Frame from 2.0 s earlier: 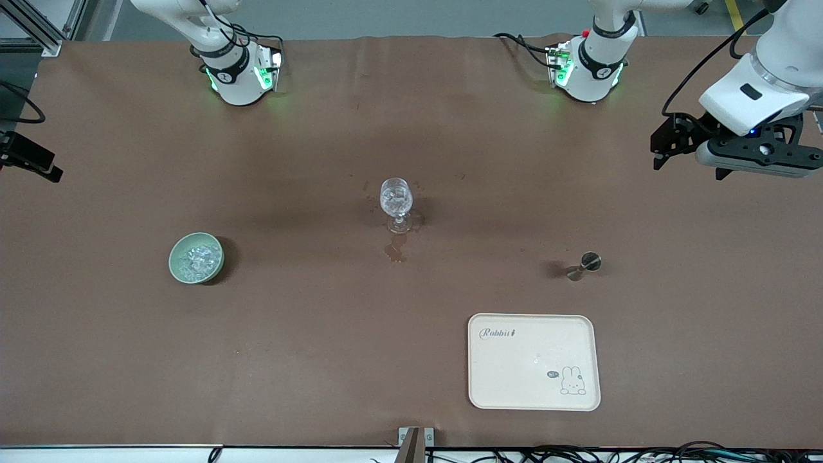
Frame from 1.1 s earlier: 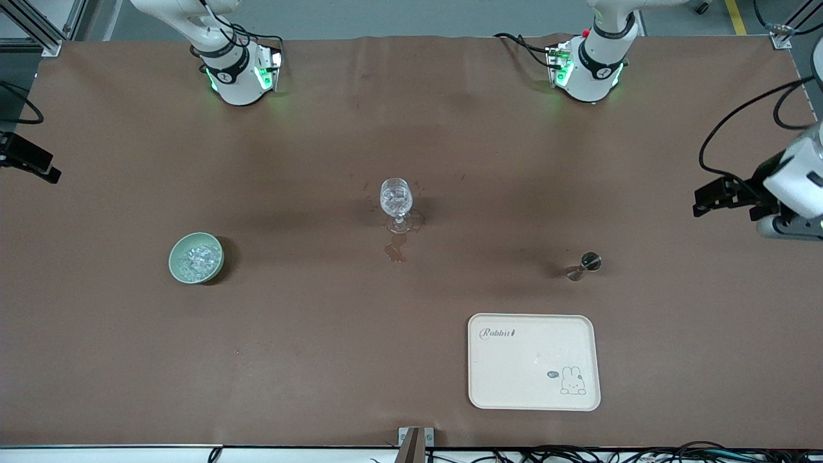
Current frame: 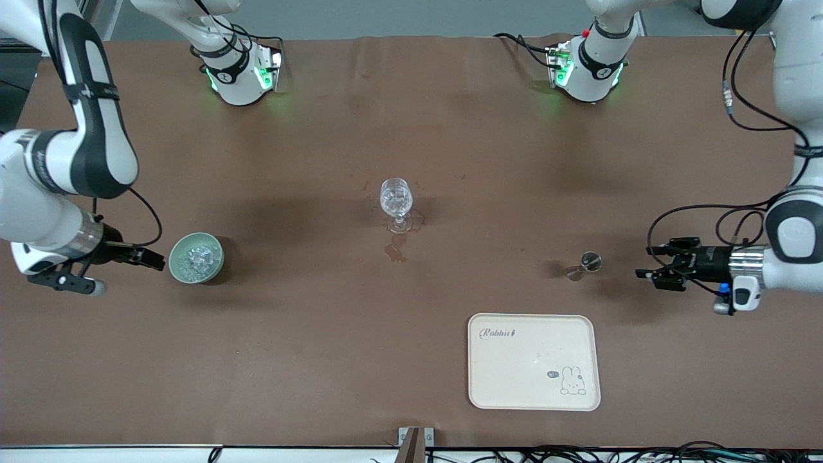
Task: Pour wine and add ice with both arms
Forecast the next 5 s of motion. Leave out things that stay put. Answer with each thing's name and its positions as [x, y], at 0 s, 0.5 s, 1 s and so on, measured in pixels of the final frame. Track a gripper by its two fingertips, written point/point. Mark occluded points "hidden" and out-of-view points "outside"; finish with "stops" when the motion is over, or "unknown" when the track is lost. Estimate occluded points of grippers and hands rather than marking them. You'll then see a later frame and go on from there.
metal jigger: [584, 266] [584, 266] [584, 266] [584, 266] [583, 266] [579, 268] [569, 271] [559, 275] [532, 273] [501, 266] [488, 262]
clear ice cube: [201, 257] [201, 257] [201, 257] [201, 257] [201, 257] [201, 257] [201, 257] [201, 257] [199, 257] [198, 256] [169, 254]
robot's left gripper: [638, 272]/[648, 251] [610, 279]/[614, 256] [598, 287]/[598, 262] [587, 286]/[587, 262] [578, 284]/[579, 261] [575, 279]/[576, 265] [565, 278]/[566, 270] [551, 281]/[552, 273] [525, 279]/[526, 270] [494, 272]/[495, 263] [486, 267]/[487, 258]
robot's right gripper: [123, 257]/[161, 265] [155, 261]/[188, 269] [181, 254]/[211, 262] [187, 256]/[207, 261] [187, 256]/[204, 261] [188, 254]/[204, 258] [189, 255]/[202, 259] stops

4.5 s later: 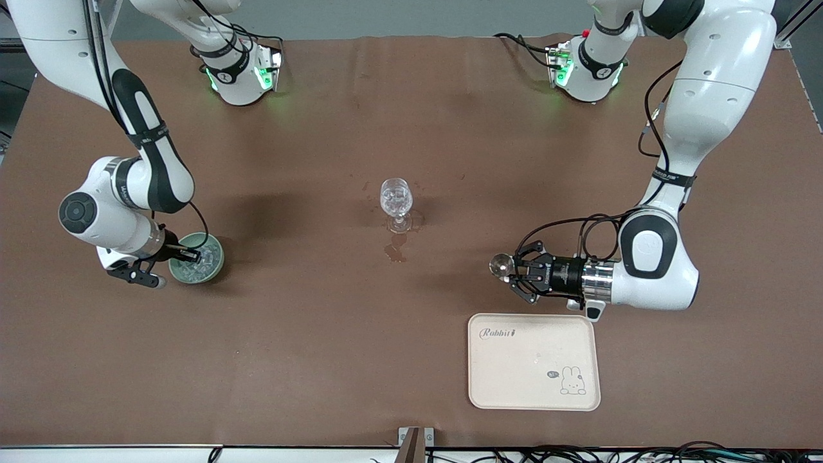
metal jigger: [500, 266] [487, 262] [474, 257] [443, 251] [425, 233] [417, 207] [410, 180] [406, 175] stops
clear ice cube: [198, 256] [168, 253] [138, 251] [70, 192] [58, 168] stops
robot's left gripper: [494, 272]/[495, 263] [486, 267]/[487, 258] [476, 264]/[477, 255] [453, 259]/[454, 249] [437, 242]/[438, 233] [425, 208]/[427, 200] [425, 184]/[426, 176] stops
robot's right gripper: [188, 256]/[197, 259] [189, 256]/[197, 258] [131, 255]/[141, 258] [53, 200]/[66, 202] [44, 170]/[58, 172] [46, 173]/[60, 174] stops

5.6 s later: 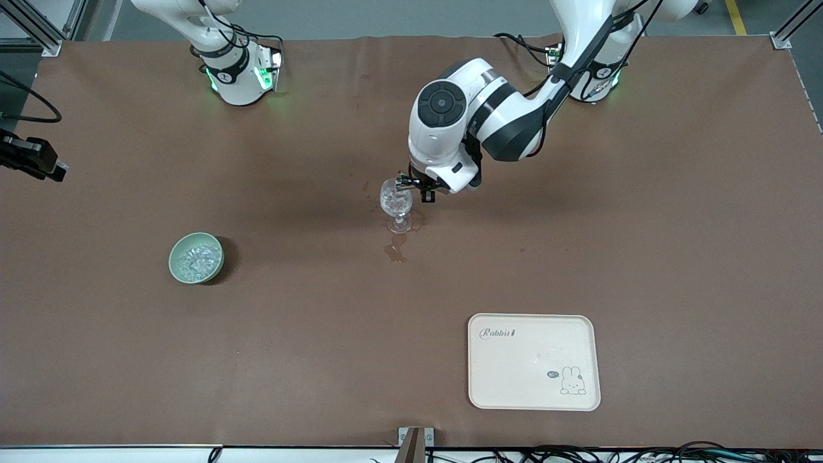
metal jigger: [403, 183] [405, 184] [431, 213] [495, 283] [545, 323] [557, 329] [559, 332] [565, 329] stops
clear ice cube: [64, 166] [64, 166] [75, 166] [141, 167] [294, 166] [391, 177] [404, 183] hidden hidden hidden hidden
robot's left gripper: [425, 189]/[425, 181] [428, 191]/[428, 183] [443, 215]/[444, 206] [513, 299]/[513, 290] [545, 331]/[543, 322] [552, 335]/[550, 327] [555, 341]/[551, 326] [566, 350]/[557, 316] [595, 327]/[593, 292] [614, 322]/[622, 287] [647, 281]/[678, 261]
robot's right gripper: [51, 173]/[65, 175] [51, 174]/[65, 175] [51, 173]/[66, 175] [112, 174]/[125, 176] [288, 180]/[300, 183] [362, 183]/[372, 186] [377, 187]/[388, 189] [385, 187]/[395, 189] stops

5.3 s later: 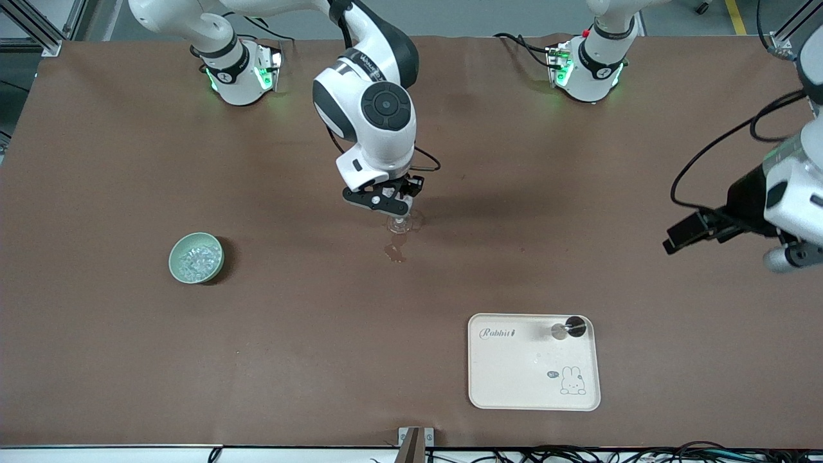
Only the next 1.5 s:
robot's left gripper: [668, 248]/[714, 238] [674, 175]/[730, 172] [686, 160]/[742, 155] [688, 162]/[743, 157]
robot's right gripper: [378, 187]/[402, 194] [306, 196]/[349, 211] [143, 201]/[188, 224] [28, 177]/[80, 191]

